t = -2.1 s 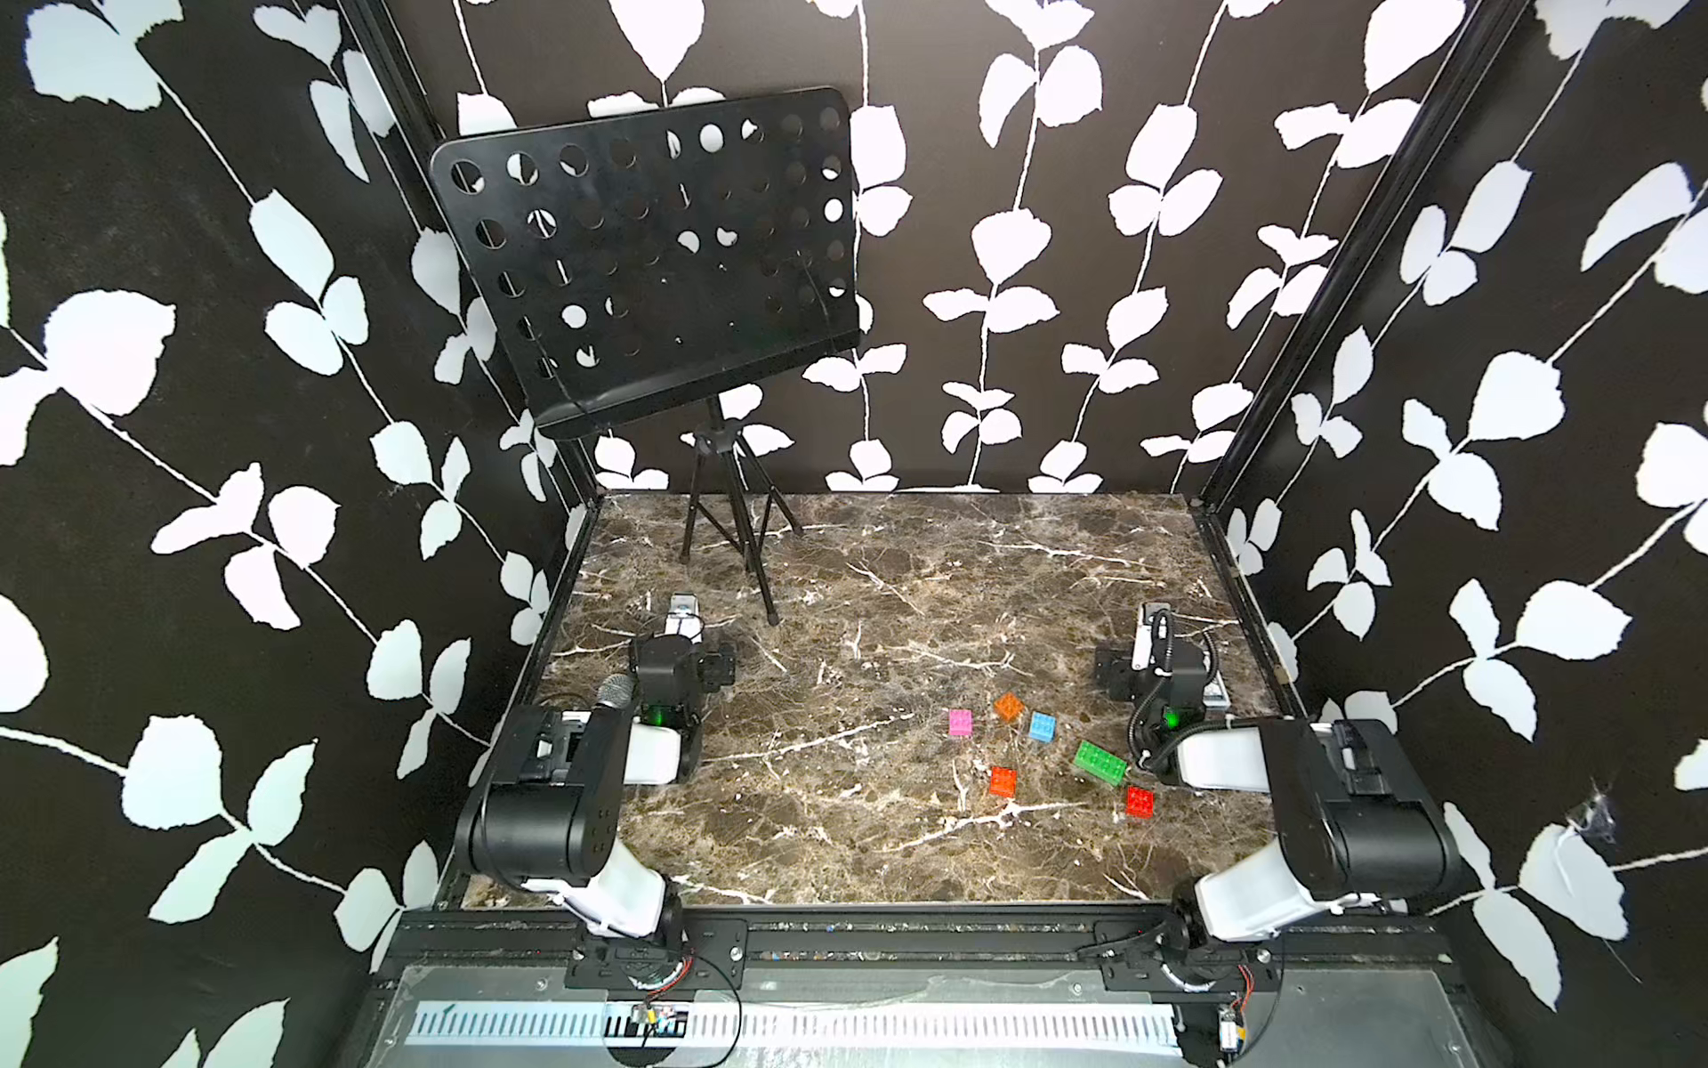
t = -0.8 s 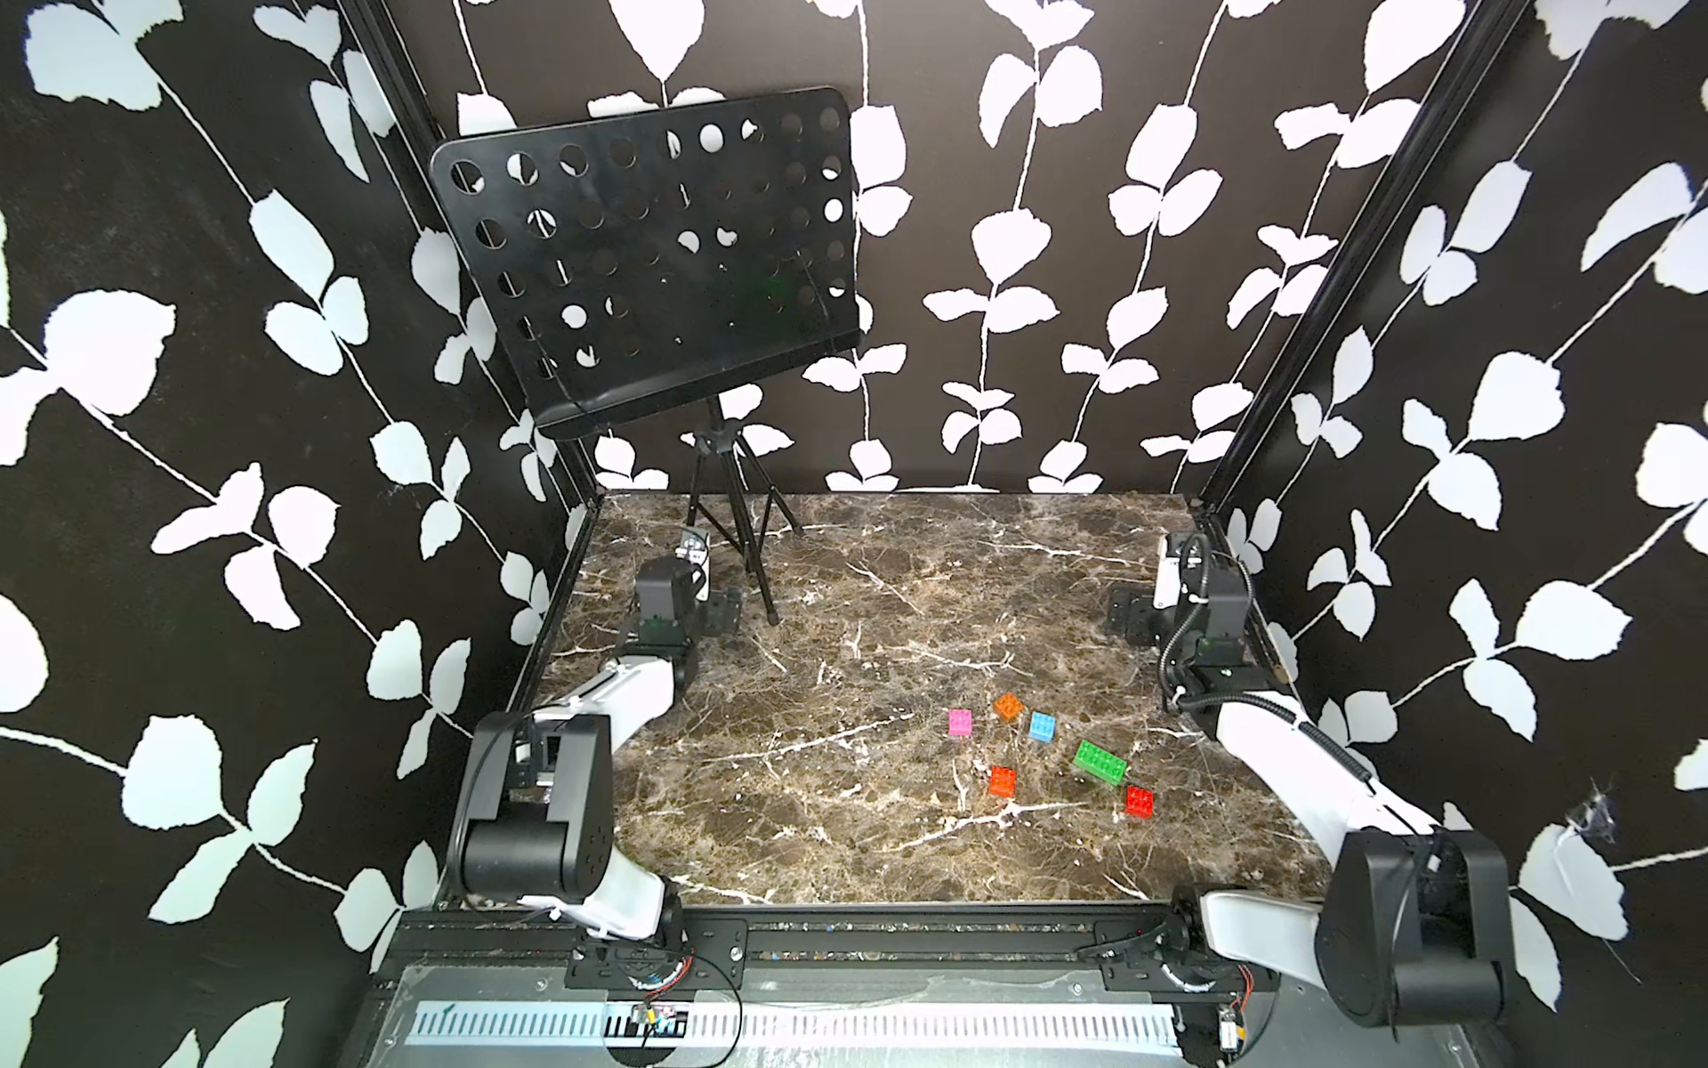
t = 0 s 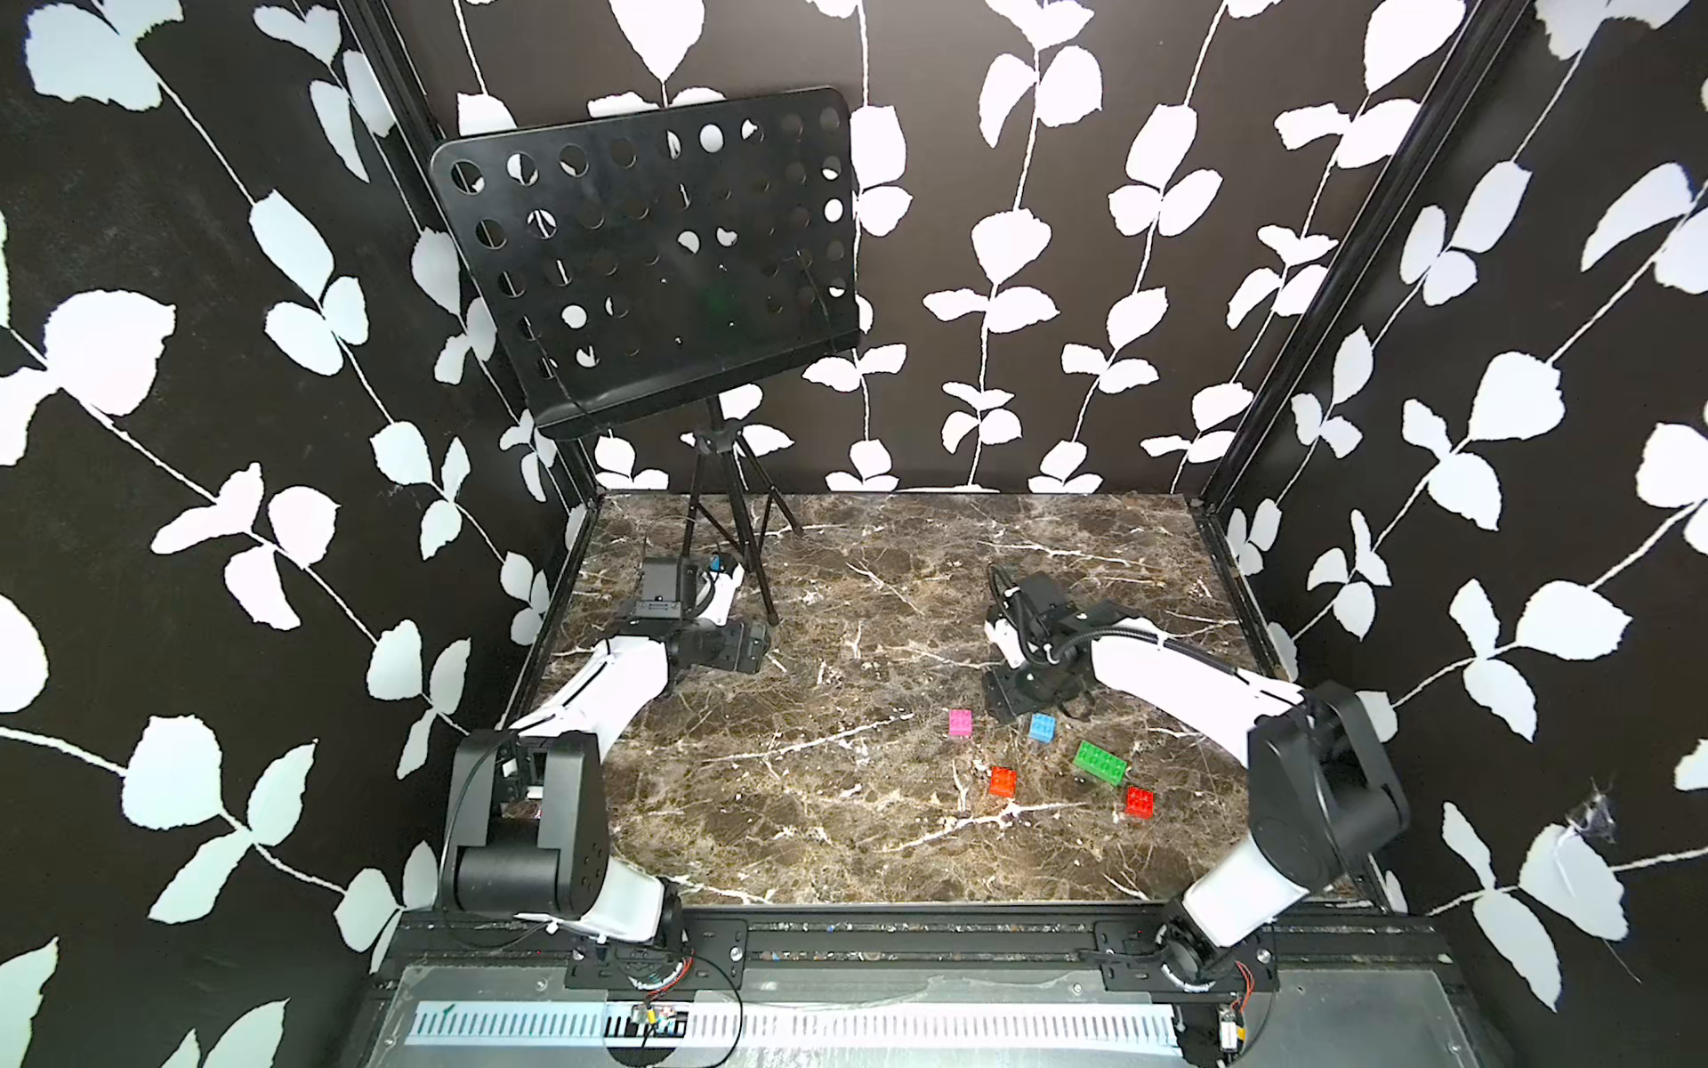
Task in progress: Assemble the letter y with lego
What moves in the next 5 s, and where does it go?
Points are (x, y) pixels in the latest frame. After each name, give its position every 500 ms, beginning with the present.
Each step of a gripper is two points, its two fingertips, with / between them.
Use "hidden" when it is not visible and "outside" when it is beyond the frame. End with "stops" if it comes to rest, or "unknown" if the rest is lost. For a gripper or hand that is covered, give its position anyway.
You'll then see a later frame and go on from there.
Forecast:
pink lego brick: (961, 724) (961, 724) (961, 724) (957, 724) (938, 727) (923, 729) stops
right gripper: (998, 718)/(987, 692) (1001, 716)/(996, 692) (1000, 715)/(998, 694) (981, 711)/(978, 689) (948, 700)/(947, 678) (927, 690)/(926, 667) (953, 710)/(950, 683) (998, 777)/(995, 751) (996, 786)/(995, 761) stops

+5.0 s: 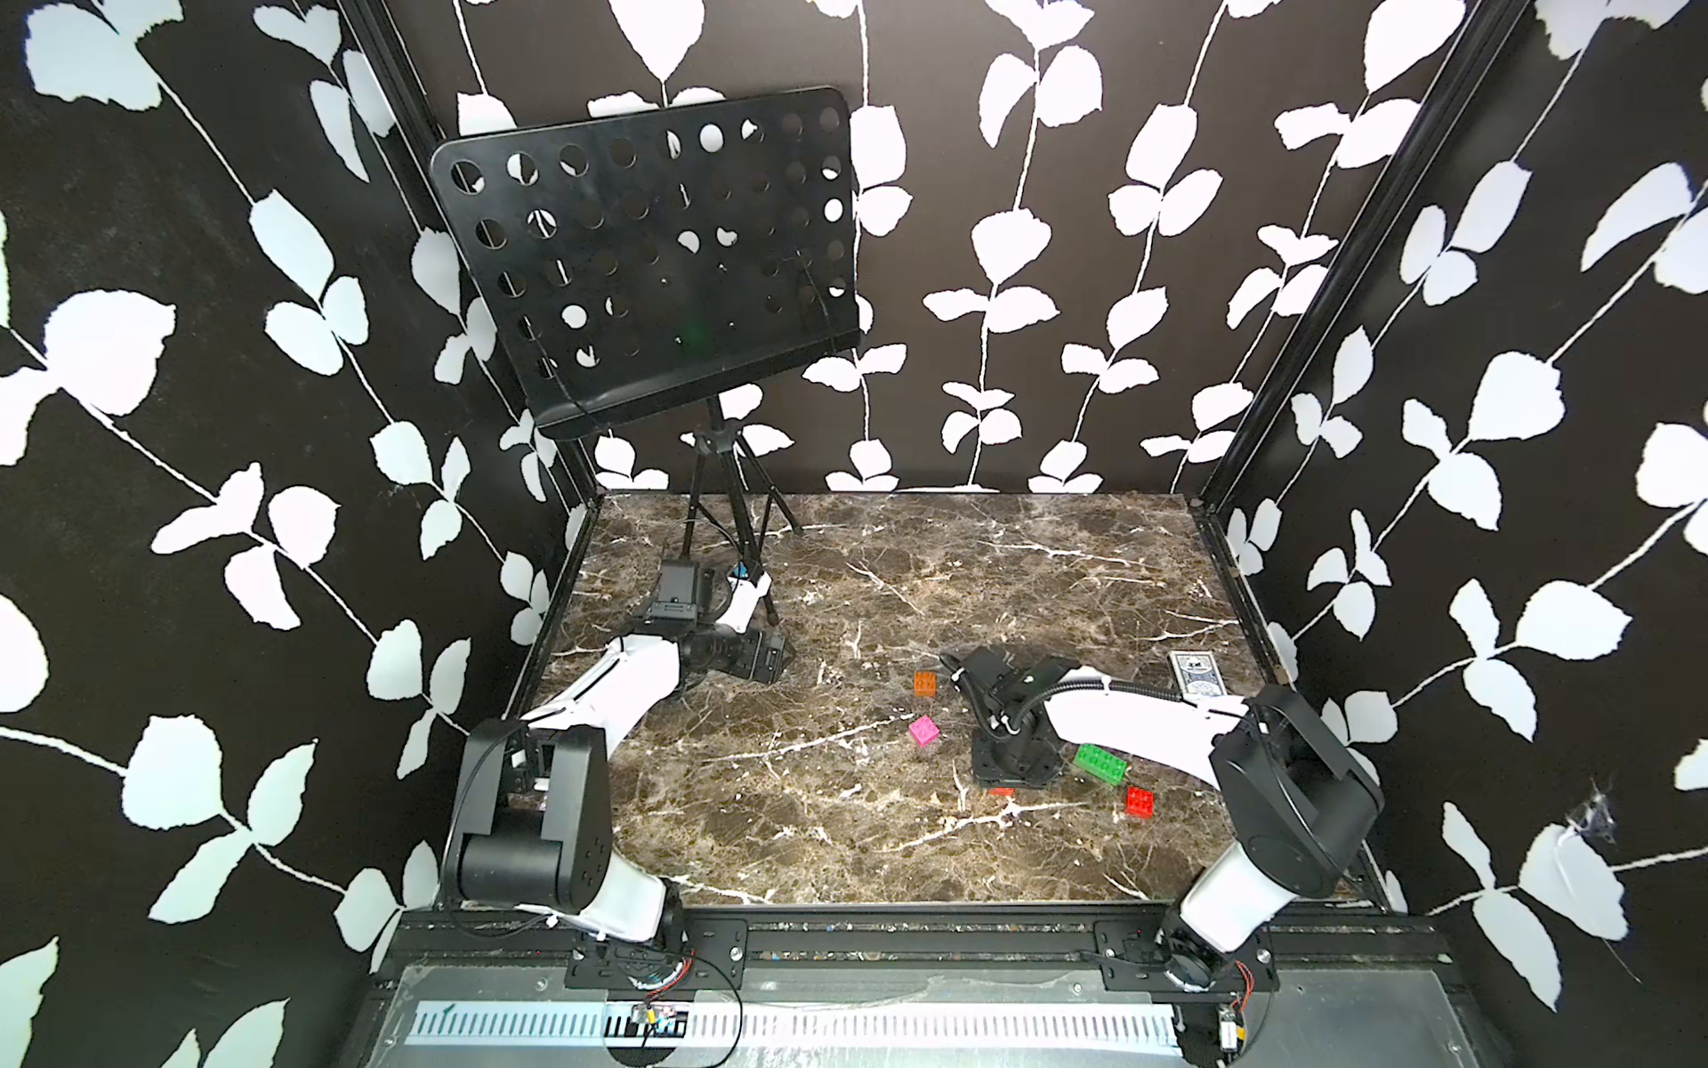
orange lego brick: (1003, 782) (1001, 777) hidden hidden hidden hidden hidden hidden hidden hidden (947, 684)
left gripper: (793, 649)/(782, 673) (789, 648)/(779, 672) (772, 645)/(764, 666) (753, 641)/(748, 662) (755, 641)/(750, 662) (755, 641)/(750, 662) (755, 641)/(750, 662) (755, 641)/(750, 662) (757, 641)/(752, 661) (768, 644)/(762, 663) (802, 658)/(794, 677)
right gripper: (998, 788)/(998, 766) (992, 765)/(994, 747) (974, 692)/(984, 676) (960, 671)/(965, 654) (947, 674)/(949, 656) (944, 681)/(944, 663) (942, 684)/(942, 665) (942, 686)/(942, 667) (944, 687)/(944, 668) (952, 687)/(954, 667) (992, 689)/(999, 666)

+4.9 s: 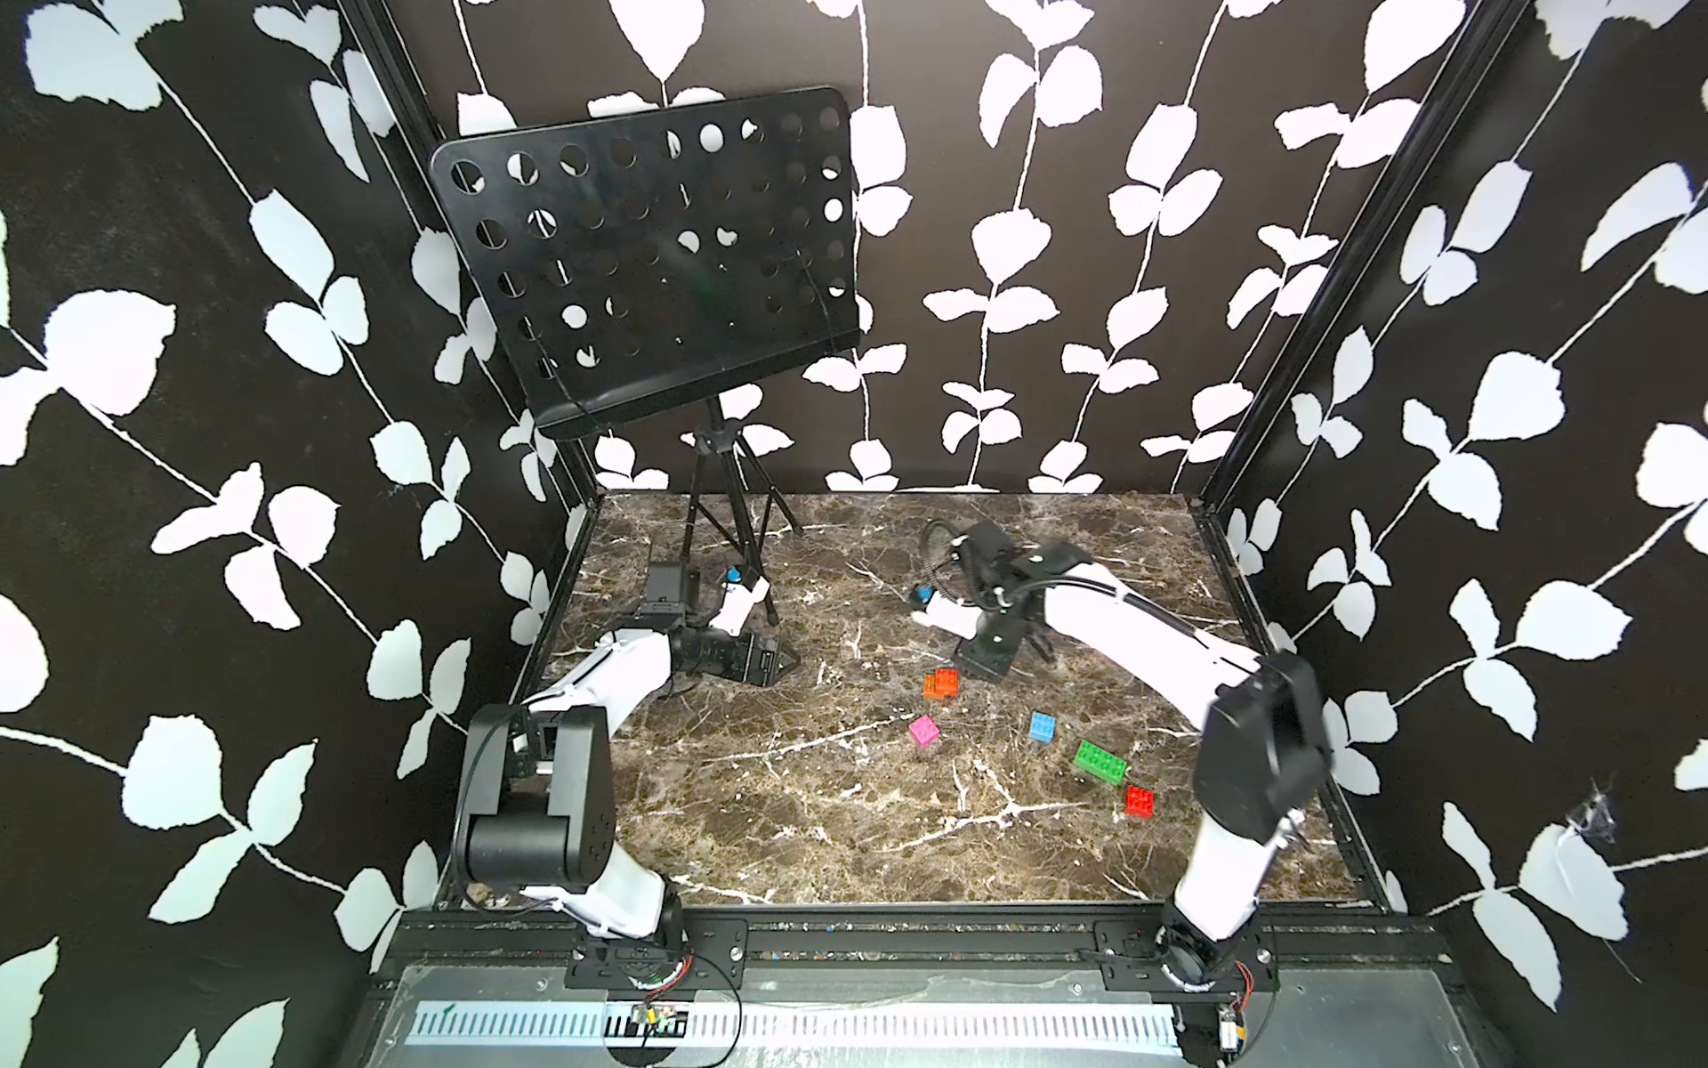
right gripper: (971, 678)/(982, 657) (1073, 732)/(1067, 705) (1043, 722)/(1040, 695) (966, 686)/(978, 667) (943, 686)/(952, 665) (939, 693)/(947, 671) (942, 694)/(947, 675) (951, 711)/(950, 692) (955, 729)/(947, 710) stops

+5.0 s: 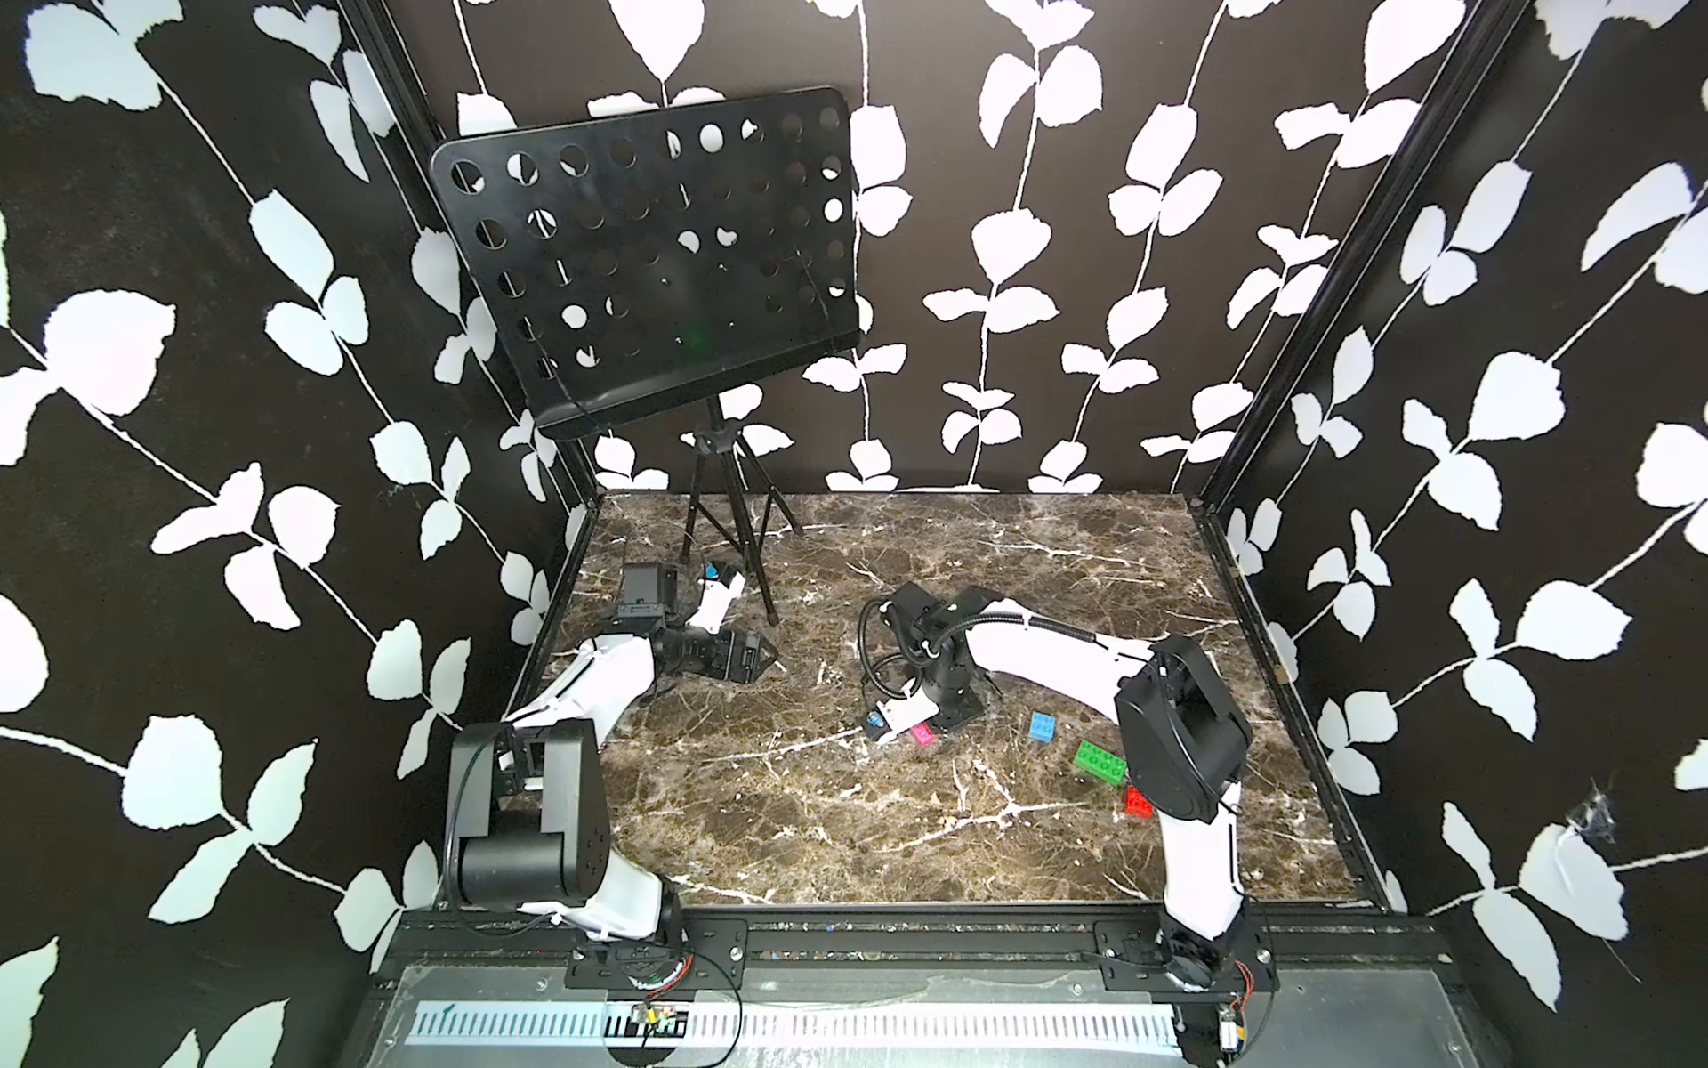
pink lego brick: (923, 729) (923, 729) (923, 726) (883, 710) (835, 700) stops
left gripper: (777, 649)/(771, 667) (777, 649)/(771, 667) (777, 649)/(771, 667) (779, 649)/(774, 667) (785, 651)/(779, 670) (833, 676)/(822, 694) (835, 677)/(825, 695) (838, 678)/(827, 697) (838, 678)/(827, 697) (836, 678)/(825, 697) (822, 672)/(811, 690)
right gripper: (953, 732)/(942, 716) (953, 732)/(942, 716) (945, 724)/(942, 706) (902, 713)/(902, 694) (865, 705)/(867, 686) (977, 700)/(987, 676) (1031, 737)/(1044, 712) (1085, 774)/(1101, 748) (1089, 774)/(1102, 753) (1089, 774)/(1102, 755) (1032, 755)/(1038, 736)

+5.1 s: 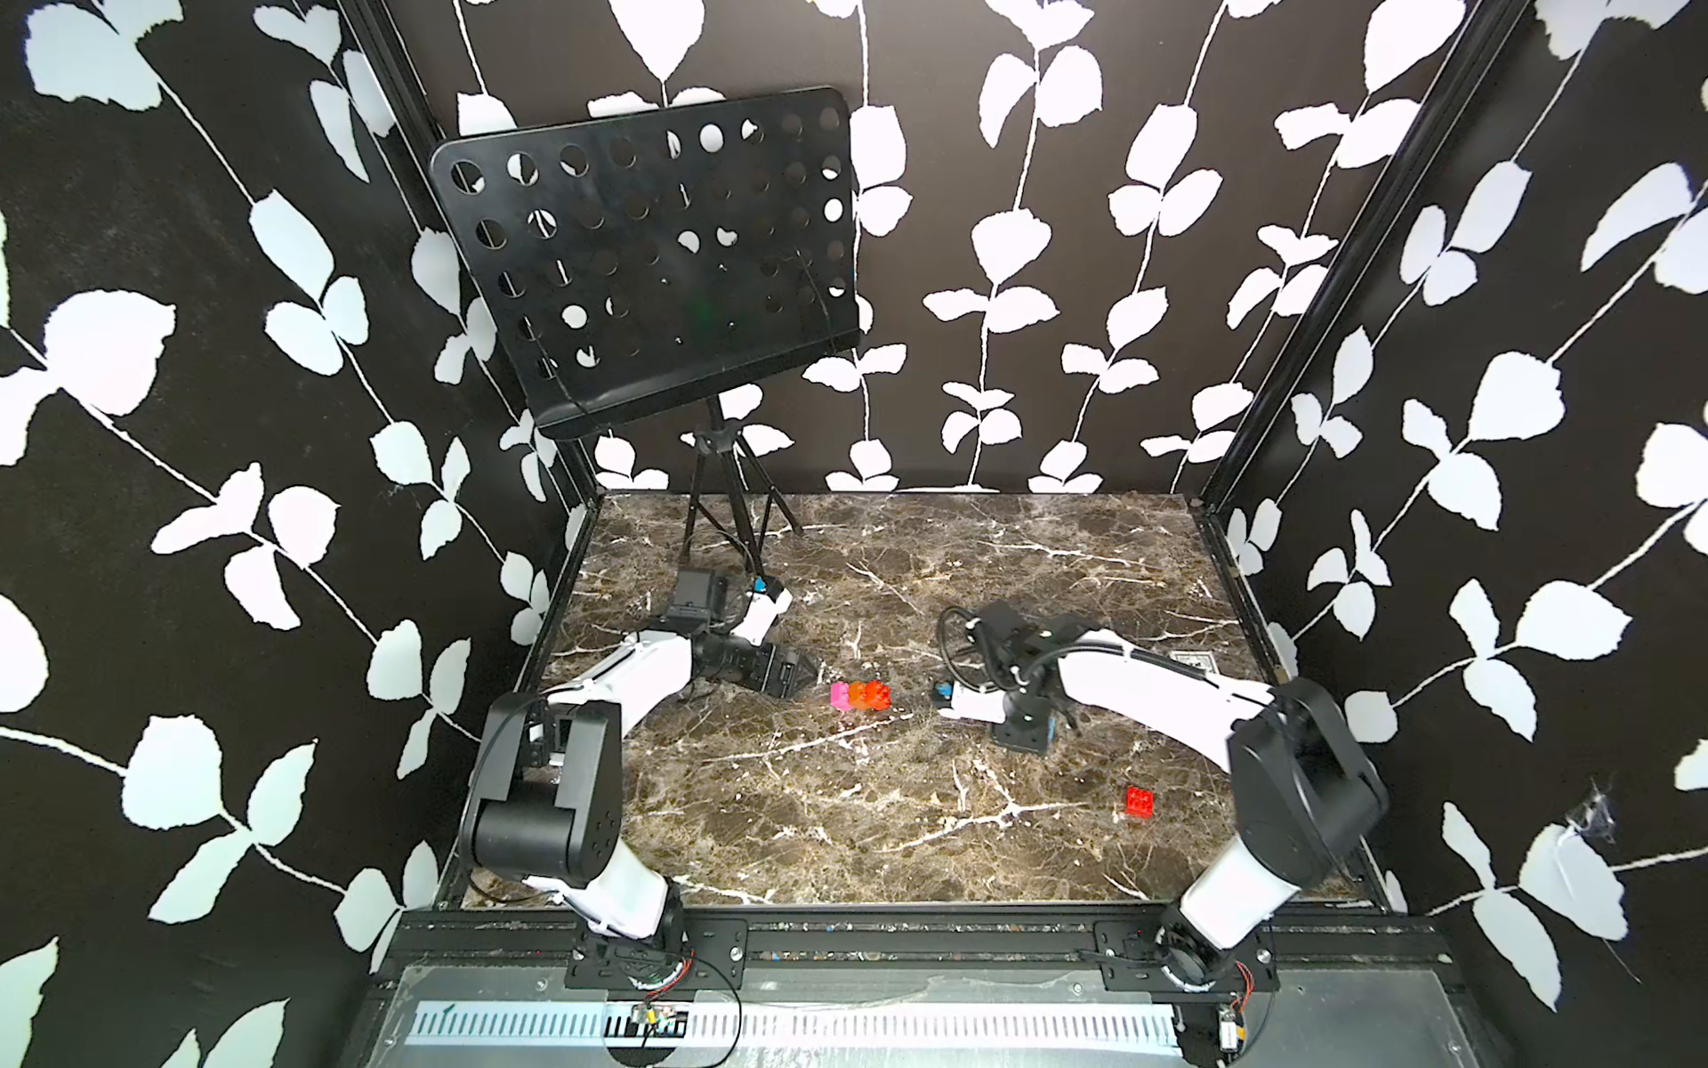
right gripper: (1020, 750)/(1025, 732) (969, 732)/(971, 713) (995, 737)/(999, 711) (1046, 739)/(1054, 713) (1042, 735)/(1050, 715) (1029, 725)/(1037, 707) (969, 705)/(974, 686) (953, 719)/(955, 701) stops

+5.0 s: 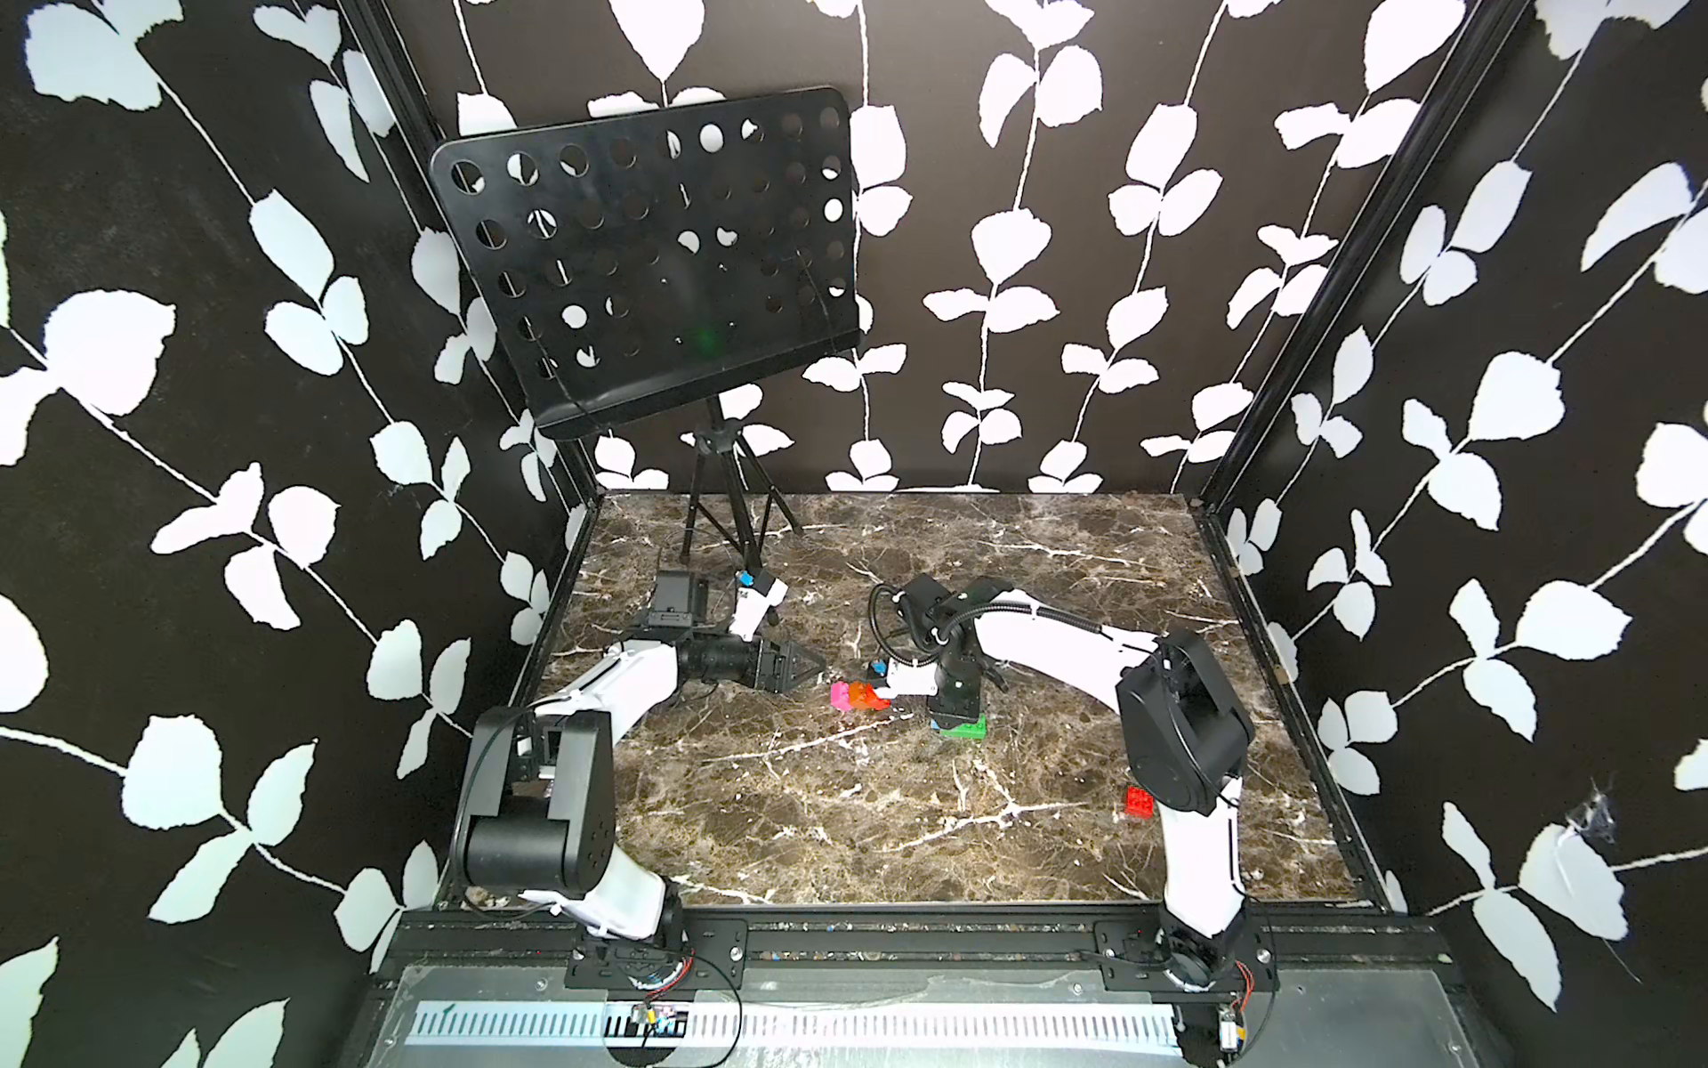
right gripper: (950, 724)/(953, 705) (950, 726)/(953, 708) (950, 726)/(953, 708) (950, 726)/(953, 708) (950, 727)/(953, 707) (956, 723)/(960, 699) (1028, 723)/(1037, 700) (1135, 736)/(1150, 715) (1148, 774)/(1164, 752) (1128, 787)/(1141, 763) (1124, 793)/(1134, 769)

